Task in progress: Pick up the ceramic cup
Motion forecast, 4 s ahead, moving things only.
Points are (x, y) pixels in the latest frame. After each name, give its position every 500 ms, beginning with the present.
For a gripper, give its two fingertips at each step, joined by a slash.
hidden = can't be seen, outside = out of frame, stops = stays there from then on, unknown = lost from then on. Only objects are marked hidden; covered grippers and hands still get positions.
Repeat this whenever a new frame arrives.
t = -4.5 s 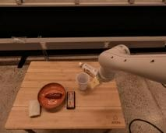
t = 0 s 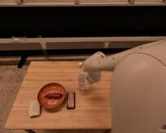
translucent plastic cup: (83, 82) (83, 82) (83, 82) (83, 82) (83, 82) (83, 81) (84, 81) (86, 80) (84, 78)
robot's right gripper: (85, 87)/(95, 80) (87, 86)/(93, 81) (83, 85)/(96, 76) (84, 79)/(97, 70) (85, 78)/(98, 70) (84, 82)/(97, 74) (87, 80)/(94, 76) (88, 77)/(91, 75) (86, 74)/(89, 72)

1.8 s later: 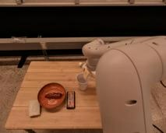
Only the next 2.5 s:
translucent plastic cup: (83, 82) (83, 82) (83, 81) (85, 81) (85, 79) (83, 77)
robot's right gripper: (85, 78)/(98, 70) (84, 80)/(97, 73) (85, 81)/(96, 75) (88, 78)/(92, 76) (86, 76)/(90, 73) (84, 73)/(88, 70)

